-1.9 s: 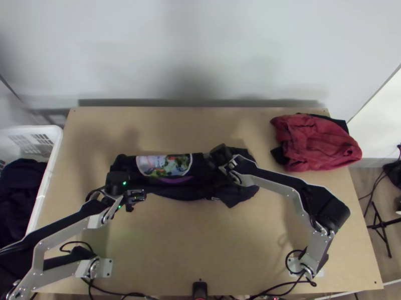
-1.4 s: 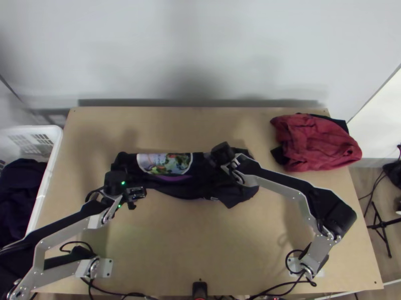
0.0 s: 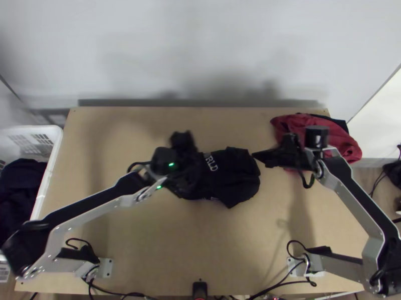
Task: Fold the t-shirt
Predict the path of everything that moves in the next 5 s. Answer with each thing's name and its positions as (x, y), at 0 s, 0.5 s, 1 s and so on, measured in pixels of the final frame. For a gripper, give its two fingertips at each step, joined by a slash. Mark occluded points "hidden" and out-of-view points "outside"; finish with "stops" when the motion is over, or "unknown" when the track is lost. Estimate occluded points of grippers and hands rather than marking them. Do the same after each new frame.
navy printed t-shirt: (212, 172) (225, 174) (228, 176) (228, 177) (228, 177) (227, 177) (227, 177) (227, 177) (229, 177) (231, 176) (232, 176)
robot's left gripper: (195, 166)/(195, 167) (233, 171)/(232, 171) (255, 184)/(244, 185) (254, 177)/(235, 182) (237, 173)/(219, 185) (206, 157)/(208, 166) (201, 181)/(201, 181) (204, 185)/(204, 185) (205, 185)/(205, 185) stops
robot's right gripper: (251, 154)/(251, 154) (266, 155)/(266, 155) (283, 161)/(283, 161) (284, 163)/(284, 163) (278, 166)/(278, 166) (257, 169)/(257, 169) (233, 168)/(233, 168) (212, 175)/(212, 175) (213, 178)/(213, 178) (253, 169)/(253, 169) (269, 175)/(269, 175)

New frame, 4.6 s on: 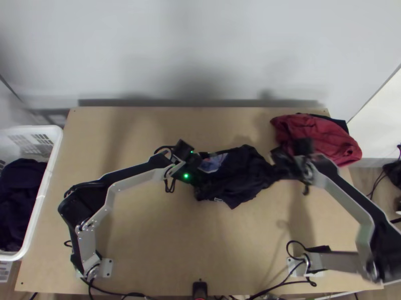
robot's left gripper: (204, 186)/(204, 186) (207, 190)/(207, 190) (205, 192)/(205, 192) (189, 163)/(191, 165) (158, 144)/(171, 151) (145, 141)/(160, 148) (141, 143)/(157, 150) (138, 143)/(153, 150) (136, 143)/(152, 149) (134, 144)/(150, 151) (131, 144)/(146, 150)
robot's right gripper: (262, 172)/(262, 172) (264, 174)/(265, 174) (233, 173)/(233, 173) (224, 191)/(224, 190) (222, 204)/(229, 188) (222, 209)/(226, 188) (220, 208)/(221, 188) (218, 205)/(218, 186) (218, 201)/(217, 183) (219, 198)/(217, 180) (221, 187)/(219, 172)

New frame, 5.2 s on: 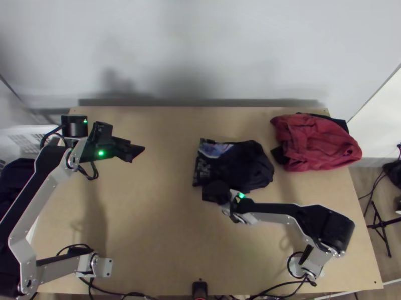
navy printed t-shirt: (233, 166) (236, 164) (238, 159) (236, 144) (235, 129) (253, 120) (280, 122) (299, 126) (317, 135) (326, 147) (327, 148)
robot's left gripper: (130, 144)/(145, 150) (125, 145)/(140, 152) (126, 146)/(140, 153) (125, 149)/(140, 155) (124, 155)/(139, 161) (122, 161)/(138, 166) (123, 166)/(138, 170) (124, 169)/(140, 174) (128, 171)/(143, 177) stops
robot's right gripper: (221, 183)/(220, 174) (222, 175)/(222, 173) (227, 154)/(227, 152) (225, 127)/(226, 126) (227, 107)/(228, 106) (251, 96)/(253, 96) (288, 101)/(289, 100) (321, 103)/(323, 103) (348, 127)/(349, 127) (351, 148)/(357, 150) (348, 143)/(371, 149)

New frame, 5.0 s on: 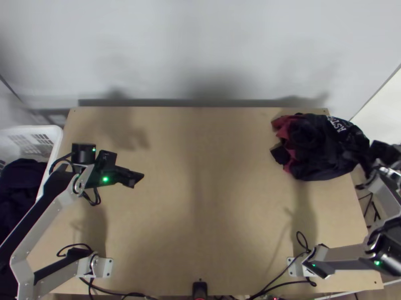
navy printed t-shirt: (327, 148) (329, 148) (328, 148) (330, 147) (331, 146) (332, 145) (331, 154) (333, 156) stops
robot's left gripper: (128, 172)/(144, 177) (127, 171)/(143, 176) (124, 175)/(141, 181) (121, 176)/(138, 182) (119, 173)/(136, 179) (119, 171)/(137, 178) (114, 178)/(132, 186) (111, 177)/(131, 187) (101, 172)/(124, 181) (98, 182)/(121, 191) (91, 183)/(114, 191)
robot's right gripper: (348, 143)/(371, 149) (364, 133)/(385, 137) (342, 122)/(342, 122) (322, 134)/(322, 134) (315, 134)/(336, 134) (335, 116)/(362, 115) (336, 123)/(344, 123) (332, 127)/(360, 126) (313, 150)/(344, 148) (300, 171)/(330, 170) (305, 180)/(334, 180)

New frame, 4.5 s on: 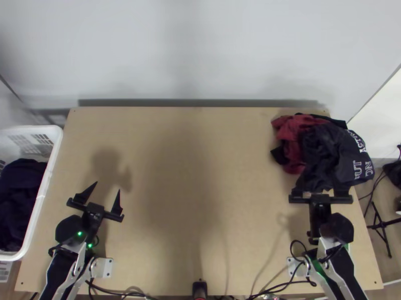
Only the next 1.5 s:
robot's right gripper: (300, 171)/(330, 170) (305, 180)/(334, 180) stops

